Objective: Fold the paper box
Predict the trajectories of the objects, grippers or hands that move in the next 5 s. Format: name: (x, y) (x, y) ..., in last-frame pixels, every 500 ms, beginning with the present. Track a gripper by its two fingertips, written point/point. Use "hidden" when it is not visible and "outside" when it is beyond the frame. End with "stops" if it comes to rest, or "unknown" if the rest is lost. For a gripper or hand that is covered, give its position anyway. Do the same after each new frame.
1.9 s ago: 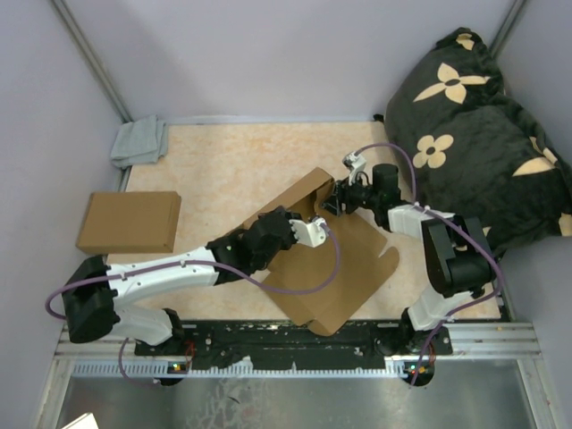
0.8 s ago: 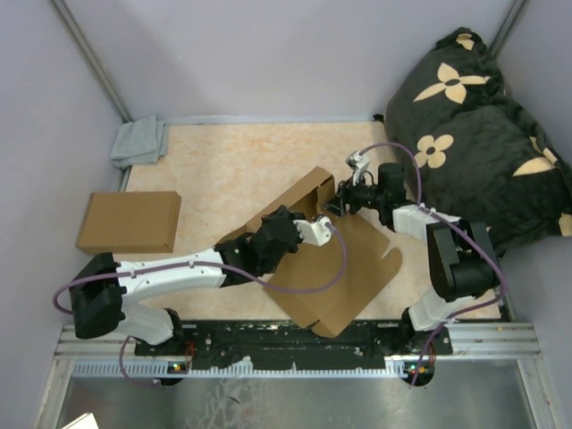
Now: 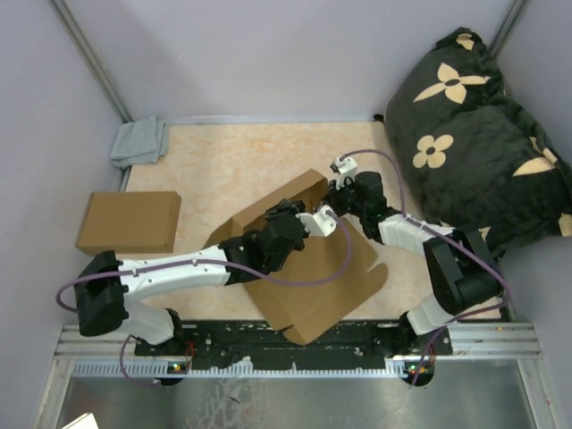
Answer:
brown cardboard box with hinged lid: (302, 253) (305, 254) (314, 256) (317, 256) (317, 256) (309, 255) (299, 254) (300, 257) (302, 261) (318, 253) (322, 255)
robot's left gripper: (286, 200)/(293, 210) (255, 182)/(275, 191) (204, 160)/(219, 157) (228, 212)/(239, 210) (254, 227)/(263, 230) (256, 229)/(266, 231) (249, 217)/(261, 219) (239, 216)/(253, 218) (245, 228)/(258, 233) (235, 231)/(250, 236) (226, 232)/(242, 236)
robot's right gripper: (323, 199)/(323, 199) (350, 211)/(350, 210) (359, 214)/(360, 214) (358, 214)/(358, 214) (356, 214)/(356, 214) (352, 216)/(353, 216) (351, 222)/(351, 222) (350, 222)/(350, 222) (350, 223)/(350, 223) (362, 210)/(362, 210) (359, 208)/(359, 208)

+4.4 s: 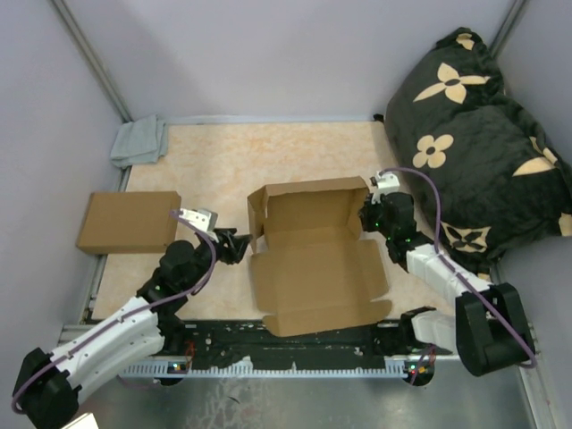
brown cardboard box with hinged lid: (317, 253) (322, 255) (323, 255) (319, 255) (306, 258) (298, 258) (299, 259) (303, 260) stops
robot's left gripper: (237, 230)/(251, 235) (225, 233)/(241, 237) (248, 230)/(262, 238) (262, 220)/(275, 228) (253, 213)/(266, 216) (254, 214)/(254, 214) (254, 212)/(254, 212) (251, 220)/(251, 220) (253, 220)/(253, 220) (256, 221)/(256, 221) (251, 228)/(262, 231)
robot's right gripper: (361, 211)/(362, 211) (359, 208)/(359, 208) (357, 208)/(357, 208) (354, 210)/(355, 210) (351, 220)/(352, 220) (348, 224)/(348, 224) (347, 221)/(347, 221) (336, 222)/(341, 221) (343, 217)/(344, 217) stops

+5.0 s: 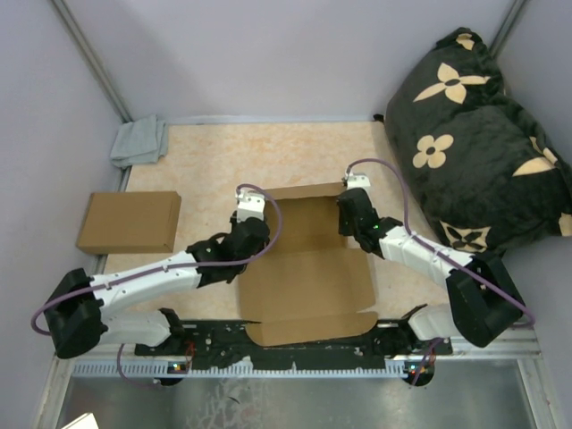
brown cardboard box with hinged lid: (306, 262) (294, 253) (291, 244) (291, 244) (291, 243) (293, 225) (287, 199) (265, 212) stops
robot's left gripper: (250, 230)/(261, 232) (244, 228)/(256, 229) (241, 223)/(253, 225) (231, 229)/(243, 231) (229, 235)/(241, 236) (230, 240)/(242, 242) (249, 239)/(260, 240) (251, 240)/(264, 241) (258, 218)/(264, 216) (230, 217)/(236, 213) (220, 225)/(229, 220)
robot's right gripper: (343, 221)/(345, 221) (337, 220)/(341, 221) (332, 217)/(347, 217) (312, 159)/(325, 153) (300, 175)/(310, 168) (313, 182)/(316, 180) (356, 228)/(361, 228) (301, 230)/(331, 228) (336, 170)/(338, 170) (317, 196)/(327, 195) (315, 210)/(321, 209)

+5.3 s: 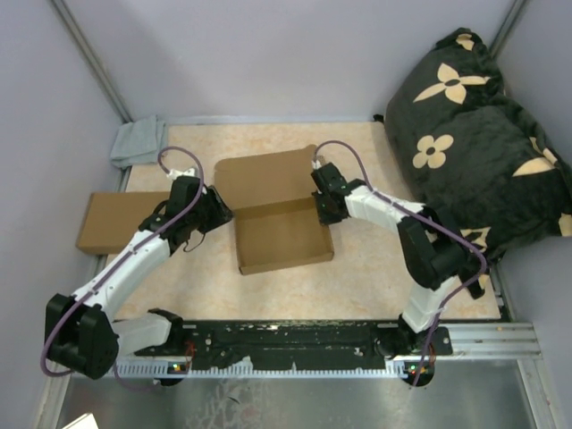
brown cardboard box with hinged lid: (277, 209) (295, 226) (296, 227) (296, 227) (288, 235) (287, 227) (287, 226) (286, 225) (291, 225) (295, 215) (297, 215)
robot's left gripper: (220, 220)/(233, 214) (222, 199)/(235, 194) (234, 196)/(244, 192) (246, 189)/(246, 189) (240, 192)/(240, 192) (235, 188)/(235, 188) (236, 189)/(236, 189) (237, 188)/(237, 188) (232, 183)/(240, 185) (215, 154)/(233, 157) (229, 177)/(246, 181)
robot's right gripper: (326, 222)/(326, 222) (347, 244)/(347, 244) (345, 244)/(346, 244) (342, 246)/(344, 246) (329, 215)/(351, 214) (342, 195)/(362, 193) (344, 193)/(349, 193) (331, 192)/(336, 192) (338, 182)/(338, 182) (347, 172)/(348, 172) (347, 176)/(347, 176)

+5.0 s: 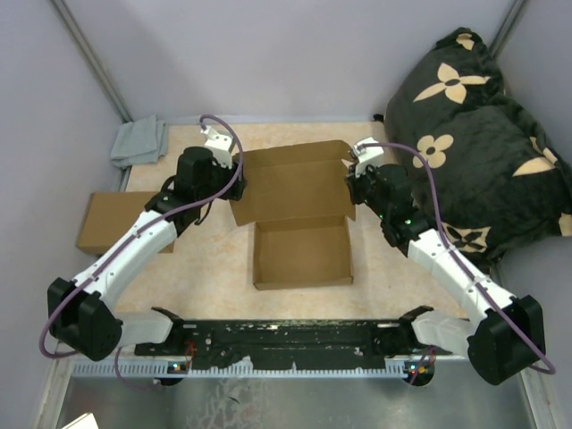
brown cardboard box with hinged lid: (298, 214) (296, 216) (293, 218) (292, 218) (291, 213) (297, 204) (295, 211) (294, 215) (296, 210) (291, 221) (288, 234)
robot's left gripper: (229, 178)/(246, 182) (234, 181)/(241, 183) (246, 180)/(246, 180) (240, 182)/(240, 182) (241, 179)/(241, 179) (246, 171)/(246, 171) (251, 172)/(254, 172) (249, 185)/(253, 185) (249, 185)/(254, 186) (243, 198)/(252, 199) (239, 242)/(246, 242)
robot's right gripper: (347, 176)/(347, 176) (347, 178)/(347, 178) (341, 181)/(349, 178) (343, 182)/(349, 180) (342, 185)/(343, 185) (347, 172)/(347, 171) (346, 189)/(347, 189) (346, 190)/(346, 190) (342, 181)/(343, 181) (338, 206)/(340, 206) (336, 267)/(345, 266)

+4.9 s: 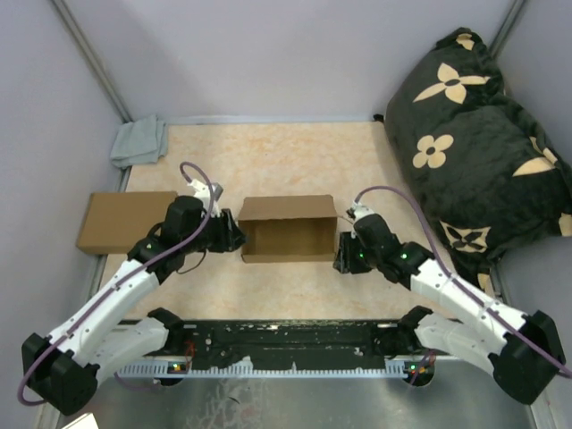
brown cardboard box with hinged lid: (289, 229) (280, 276) (277, 284) (274, 280) (266, 256) (270, 221) (273, 217) (273, 215) (273, 212) (278, 204) (285, 195)
robot's left gripper: (238, 238)/(248, 238) (237, 242)/(237, 242) (235, 249)/(235, 249) (237, 237)/(237, 237) (239, 200)/(239, 200) (248, 170)/(248, 170) (250, 162)/(250, 162) (252, 160)/(252, 160) (254, 160)/(254, 160) (251, 162)/(253, 161) (224, 170)/(242, 166)
robot's right gripper: (335, 264)/(344, 263) (337, 266)/(344, 265) (337, 262)/(345, 261) (339, 237)/(349, 237) (333, 212)/(347, 211) (364, 188)/(383, 188) (347, 214)/(361, 212) (332, 227)/(345, 225) (325, 216)/(339, 214) (336, 203)/(336, 203) (337, 178)/(337, 178)

